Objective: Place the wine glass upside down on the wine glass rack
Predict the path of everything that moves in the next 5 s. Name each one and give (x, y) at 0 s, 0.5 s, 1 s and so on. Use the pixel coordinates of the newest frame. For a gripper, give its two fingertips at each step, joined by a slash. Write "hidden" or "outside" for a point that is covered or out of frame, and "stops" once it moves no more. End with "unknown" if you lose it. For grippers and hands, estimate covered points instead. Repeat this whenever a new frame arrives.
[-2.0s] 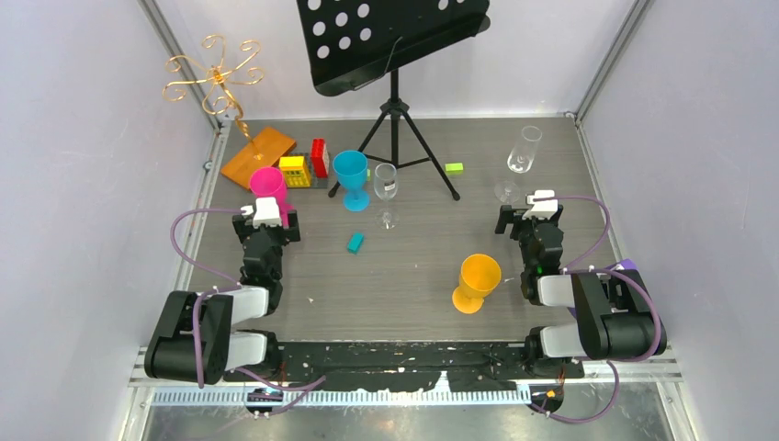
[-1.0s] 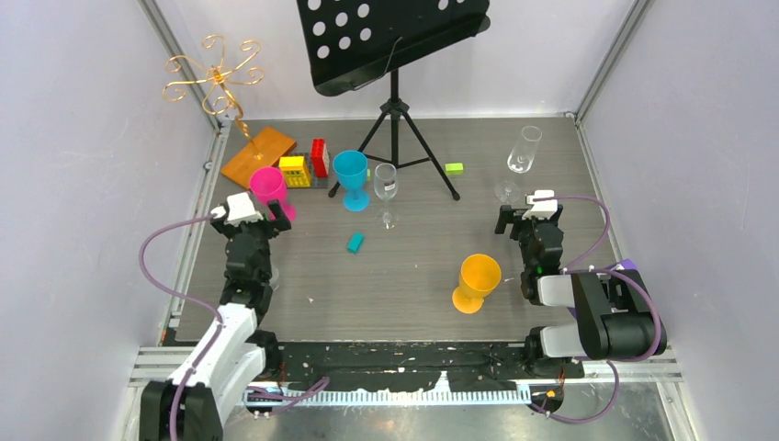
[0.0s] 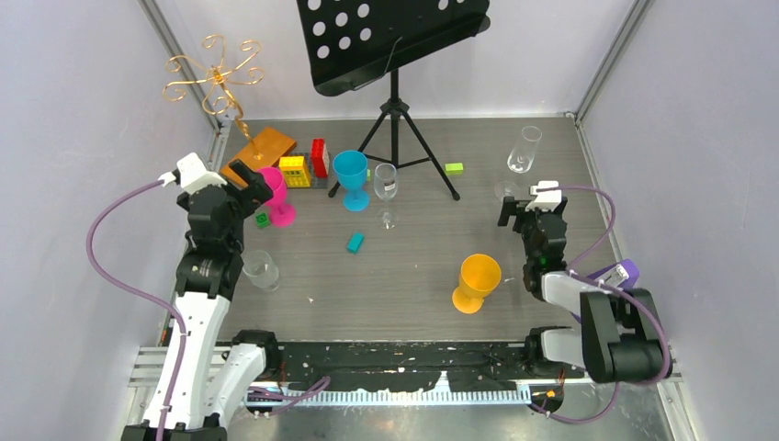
robot's left gripper: (224, 196)/(258, 174) (212, 197)/(242, 168) (195, 170)/(213, 136) (215, 174)/(242, 157) (222, 153)/(262, 148) (214, 139)/(251, 132) (208, 120)/(244, 114) (215, 109)/(248, 104) (222, 108)/(255, 104) (221, 100)/(252, 95) (220, 94)/(246, 90)
robot's right gripper: (507, 201)/(541, 201) (515, 184)/(550, 190) (508, 178)/(540, 186) (498, 185)/(528, 190) (491, 189)/(520, 192) (486, 184)/(515, 187) (482, 175)/(511, 179) (479, 169)/(508, 174) (476, 170)/(504, 174) stops

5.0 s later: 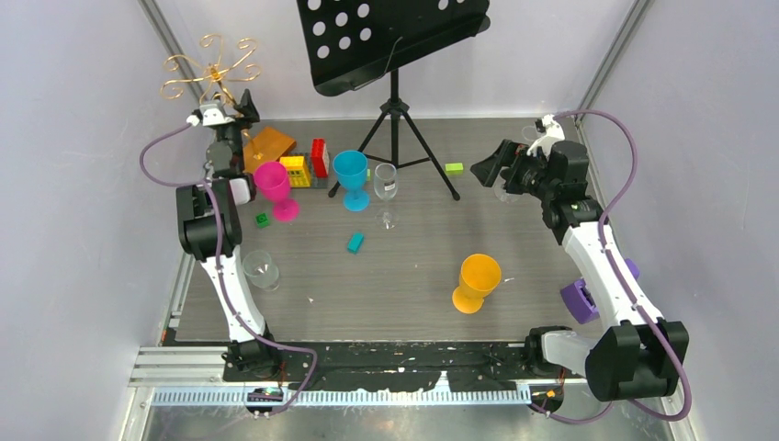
robot's left gripper: (220, 93)/(247, 89) (225, 94)/(242, 91) (231, 93)/(234, 92) (231, 94)/(233, 93) (230, 94)/(232, 94) (225, 95)/(226, 95) (227, 96)/(228, 95) (217, 111)/(235, 103) (222, 104)/(246, 95) (216, 101)/(236, 92) (226, 96)/(230, 94)

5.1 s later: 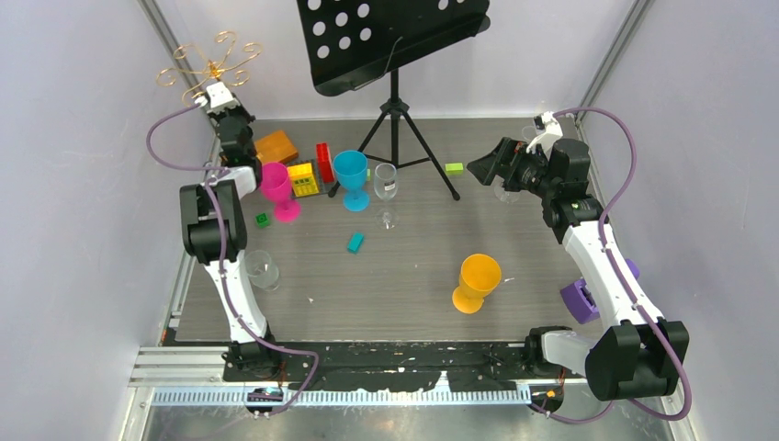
gold wine glass rack with wooden base: (236, 116) (237, 117) (237, 121) (237, 124) (234, 128) (228, 138) (222, 145) (217, 151) (208, 157) (201, 170) (190, 185)
robot's left gripper: (228, 95)/(230, 94) (230, 98)/(232, 97) (230, 99)/(232, 98) (231, 100)/(233, 100) (228, 110)/(230, 110) (225, 119)/(227, 119) (221, 127)/(223, 126) (216, 137)/(218, 136) (202, 137)/(204, 136) (193, 150)/(195, 149) (182, 164)/(185, 162)

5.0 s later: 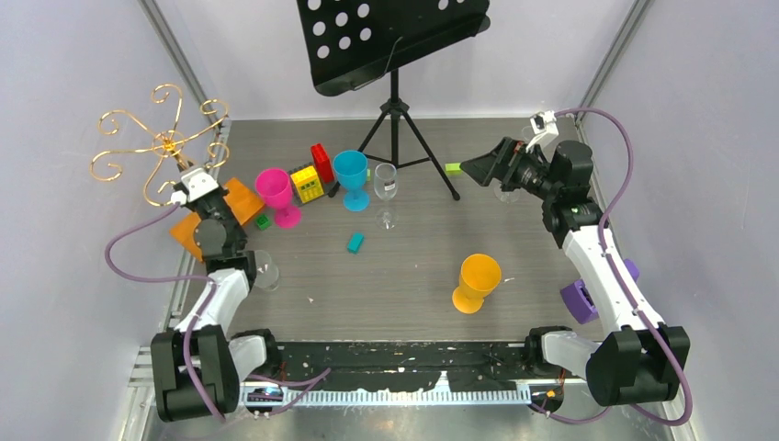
gold wine glass rack with wooden base: (191, 184) (181, 196) (173, 200) (174, 196) (210, 193) (277, 201) (336, 224) (378, 243) (391, 256) (398, 261) (393, 243)
robot's left gripper: (183, 162)/(185, 161) (171, 177)/(174, 175) (165, 186)/(168, 184) (159, 175)/(163, 174) (208, 165)/(211, 165) (275, 176)/(277, 178) (364, 211)/(365, 213) (390, 231)/(391, 233) (401, 241)/(402, 243) (406, 247)/(407, 249) (398, 226)/(399, 228)
robot's right gripper: (462, 165)/(484, 167) (461, 169)/(481, 171) (461, 170)/(481, 170) (461, 169)/(481, 170) (462, 169)/(482, 169) (464, 168)/(484, 167) (469, 168)/(491, 168) (488, 159)/(518, 161) stops

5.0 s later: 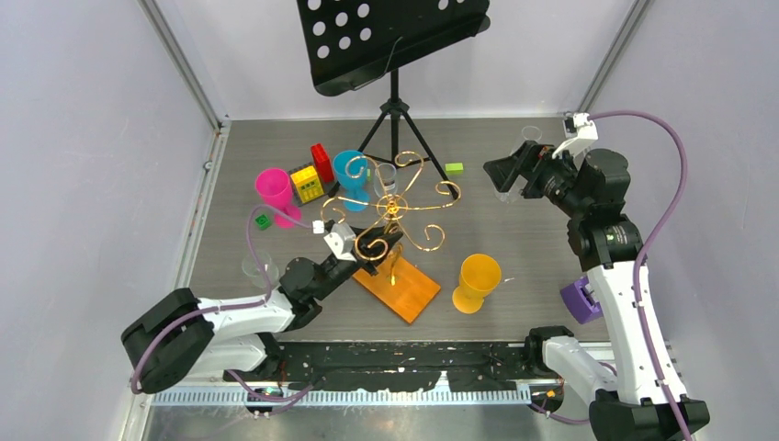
robot's left gripper: (399, 227)/(400, 229) (395, 217)/(403, 227) (372, 210)/(399, 240) (336, 220)/(367, 240) (289, 245)/(324, 244) (251, 267)/(293, 259) (237, 282)/(276, 266) (246, 277)/(283, 261) (244, 276)/(278, 261) stops

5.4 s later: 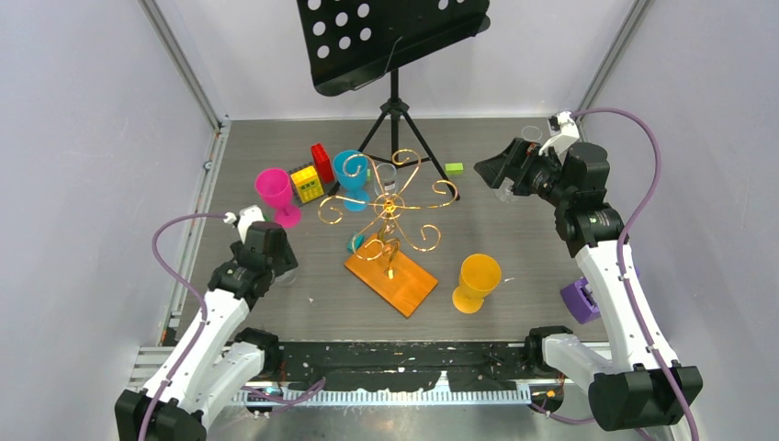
short clear wine glass: (278, 266) (281, 262) (282, 261) (282, 259) (283, 259) (279, 257) (249, 248) (230, 230) (272, 195) (311, 163) (349, 133)
robot's left gripper: (261, 267)/(286, 256) (270, 262)/(300, 255) (253, 252)/(290, 242) (253, 260)/(281, 250) (263, 262)/(277, 258) (268, 261)/(269, 261) (237, 249)/(239, 248) (185, 238)/(187, 237) (245, 177)/(246, 178) (249, 133)/(251, 134) (332, 131)/(334, 132)
robot's right gripper: (478, 166)/(505, 169) (477, 165)/(503, 169) (476, 165)/(502, 168) (475, 168)/(501, 171) (475, 169)/(501, 171) (472, 168)/(497, 170) (471, 167)/(496, 169) (482, 151)/(507, 157) (486, 124)/(488, 131) (465, 121)/(454, 130) (454, 112)/(441, 122)

